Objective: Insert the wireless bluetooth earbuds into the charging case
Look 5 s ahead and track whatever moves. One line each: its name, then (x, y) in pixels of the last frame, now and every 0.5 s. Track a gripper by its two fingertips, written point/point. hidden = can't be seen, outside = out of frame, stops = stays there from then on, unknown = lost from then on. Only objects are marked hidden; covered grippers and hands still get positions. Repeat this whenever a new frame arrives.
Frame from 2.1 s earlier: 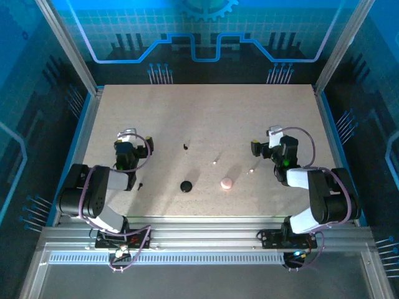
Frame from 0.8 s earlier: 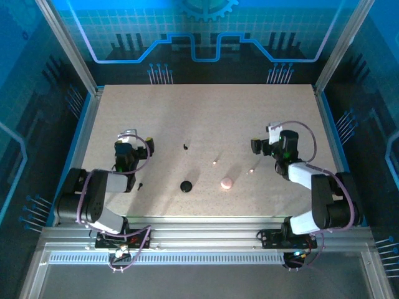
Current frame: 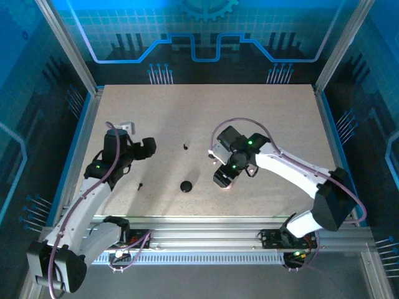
pink charging case: (226, 183) (226, 183) hidden (226, 183) (226, 183) hidden (211, 158) (197, 161) (189, 164) (189, 163) (190, 160)
robot's left gripper: (131, 144)/(151, 141) (133, 151)/(152, 147) (133, 151)/(153, 147) (133, 151)/(152, 146) (134, 151)/(154, 147) (139, 154)/(156, 149) (160, 158)/(172, 154) (177, 162)/(187, 159) (183, 161)/(190, 160) (186, 161)/(189, 160) (187, 158)/(189, 158)
robot's right gripper: (220, 181)/(231, 167) (223, 188)/(237, 180) (221, 189)/(235, 182) (223, 188)/(235, 181) (224, 187)/(234, 181) (224, 183)/(232, 177) (213, 165)/(220, 158) (196, 166)/(200, 157) (189, 167)/(192, 157) (189, 167)/(191, 157) (191, 165)/(198, 149)

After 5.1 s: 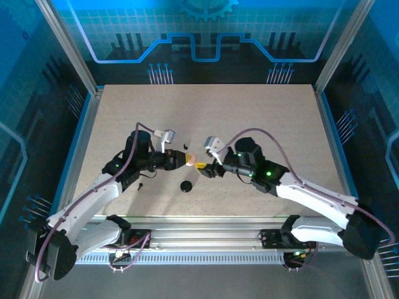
pink charging case: (190, 159) (192, 154) (193, 149) (195, 148) (196, 147) (199, 151) (200, 160) (200, 169) (201, 176) (202, 174) (204, 172)
robot's left gripper: (187, 158)/(189, 158) (184, 153)/(185, 154) (190, 148)/(191, 150) (192, 146)/(192, 149) (193, 146)/(193, 148) (192, 142)/(193, 153) (192, 160)/(195, 175) (194, 167)/(197, 183) (198, 171)/(200, 183) (200, 176)/(200, 180) (203, 172)/(204, 177)
robot's right gripper: (197, 163)/(204, 148) (209, 155)/(213, 147) (204, 152)/(205, 143) (202, 152)/(201, 145) (200, 151)/(199, 146) (201, 154)/(201, 151) (213, 161)/(213, 157) (210, 174)/(209, 170) (206, 178)/(205, 175) (205, 179)/(203, 171) (211, 173)/(209, 163)

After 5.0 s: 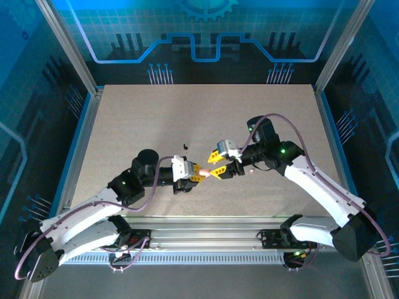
pink charging case: (204, 172) (206, 159) (206, 158) (205, 157) (205, 158) (205, 158) (205, 158) (204, 156) (203, 154) (199, 153) (191, 154)
robot's left gripper: (203, 172)/(204, 176) (205, 158)/(206, 162) (207, 160)/(207, 163) (206, 158)/(207, 162) (205, 156)/(207, 165) (206, 157)/(206, 164) (206, 159)/(206, 163) (205, 157)/(206, 161) (205, 157)/(206, 161) (198, 156)/(200, 160) (192, 155)/(194, 158)
robot's right gripper: (211, 172)/(209, 163) (212, 158)/(211, 146) (210, 159)/(209, 147) (209, 160)/(208, 153) (208, 159)/(208, 156) (207, 160)/(206, 157) (207, 164)/(205, 153) (206, 158)/(206, 147) (209, 147)/(211, 137) (216, 142)/(222, 133) (218, 147)/(225, 141)

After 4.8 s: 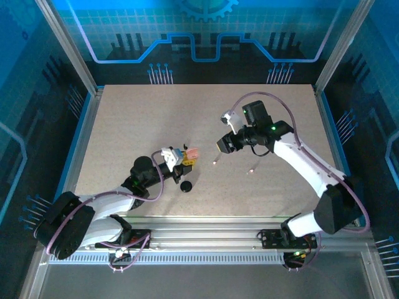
pink charging case: (192, 154) (189, 153) (186, 157) stops
robot's left gripper: (193, 156)/(195, 159) (190, 155)/(192, 158) (187, 158)/(189, 162) stops
robot's right gripper: (218, 144)/(226, 138) (219, 149)/(225, 142) (217, 155)/(217, 145) (219, 162)/(215, 152) (220, 163)/(215, 154) (218, 163)/(214, 156) (218, 163)/(214, 157) (217, 164)/(214, 159) stops

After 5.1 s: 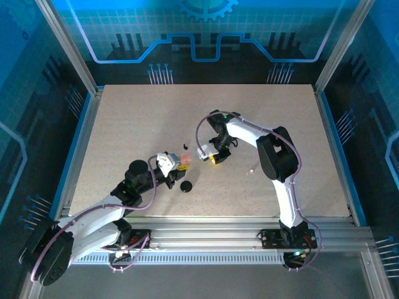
pink charging case: (185, 159) (186, 160) (189, 156) (193, 151) (197, 146) (195, 143) stops
pink earbud: (213, 161) (210, 160) (211, 145) (208, 139) (202, 138) (198, 139) (195, 140) (194, 140) (196, 141) (197, 142) (198, 144)
robot's left gripper: (186, 161)/(188, 164) (186, 162)/(188, 165) (190, 158)/(192, 161) (195, 151)/(198, 154) (198, 147)/(201, 150) (198, 144)/(200, 148) (196, 142)/(199, 145) (196, 142)/(198, 145) (196, 142)/(198, 145) (196, 142)/(198, 145) (198, 144)/(201, 147)
robot's right gripper: (215, 163)/(212, 159) (212, 161)/(211, 158) (212, 143)/(212, 141) (211, 134)/(212, 131) (203, 136)/(204, 134) (198, 140)/(199, 137) (194, 140)/(196, 138) (195, 141)/(196, 138) (196, 141)/(198, 139) (197, 143)/(199, 140) (199, 145)/(201, 142)

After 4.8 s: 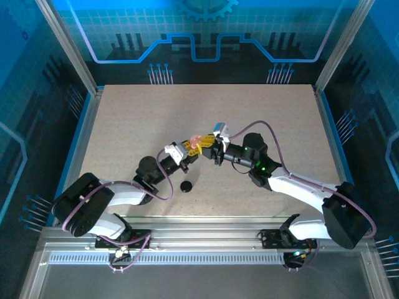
robot's right gripper: (198, 144)/(200, 140) (202, 146)/(203, 143) (201, 145)/(202, 142) (201, 145)/(202, 142) (201, 145)/(203, 142) (202, 147)/(203, 144) (202, 147)/(204, 144) (203, 147)/(205, 144) (205, 145)/(206, 142) (206, 149)/(207, 145) (205, 148)/(206, 145)

